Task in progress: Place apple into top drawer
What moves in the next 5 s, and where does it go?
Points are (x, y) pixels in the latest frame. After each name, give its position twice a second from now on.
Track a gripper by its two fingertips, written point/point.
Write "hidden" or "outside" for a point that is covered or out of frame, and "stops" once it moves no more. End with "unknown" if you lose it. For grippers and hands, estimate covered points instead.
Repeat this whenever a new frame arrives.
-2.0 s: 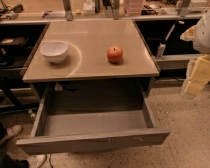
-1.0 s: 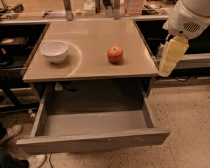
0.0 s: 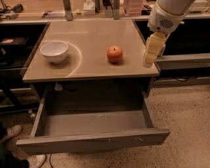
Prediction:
robot gripper: (147, 66)/(149, 25) (130, 59)/(132, 22) (117, 53)/(119, 20) (116, 56)/(119, 25) (115, 60)/(118, 30) (114, 63)/(118, 35) (114, 66)/(119, 38) (112, 65)/(117, 36) (111, 67)/(116, 39) (110, 66)/(115, 44) (111, 63)/(115, 48)

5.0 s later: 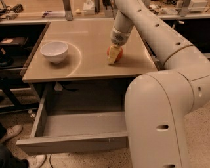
red apple: (115, 53) (119, 49) (130, 40) (131, 47) (131, 54) (132, 64) (129, 86) (126, 94) (120, 100) (114, 104) (107, 109)
robot gripper: (111, 63)/(115, 48) (114, 59)/(118, 44) (122, 50)/(126, 35) (121, 57)/(126, 42) (122, 64)/(127, 48) (122, 74)/(127, 58) (118, 95)/(124, 79) (115, 102)/(121, 87) (110, 108)/(116, 93) (104, 112)/(109, 98) (97, 116)/(103, 103)

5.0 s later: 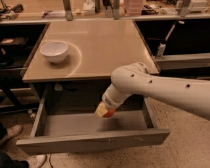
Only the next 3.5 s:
red apple: (107, 109) (104, 112) (101, 114) (100, 115) (100, 115) stops
robot gripper: (97, 116)/(103, 103) (95, 118)/(100, 106) (92, 121)/(98, 108) (91, 122)/(97, 109) (91, 122)/(96, 110) (90, 123)/(97, 110) (90, 123)/(97, 110) (85, 127)/(99, 104)

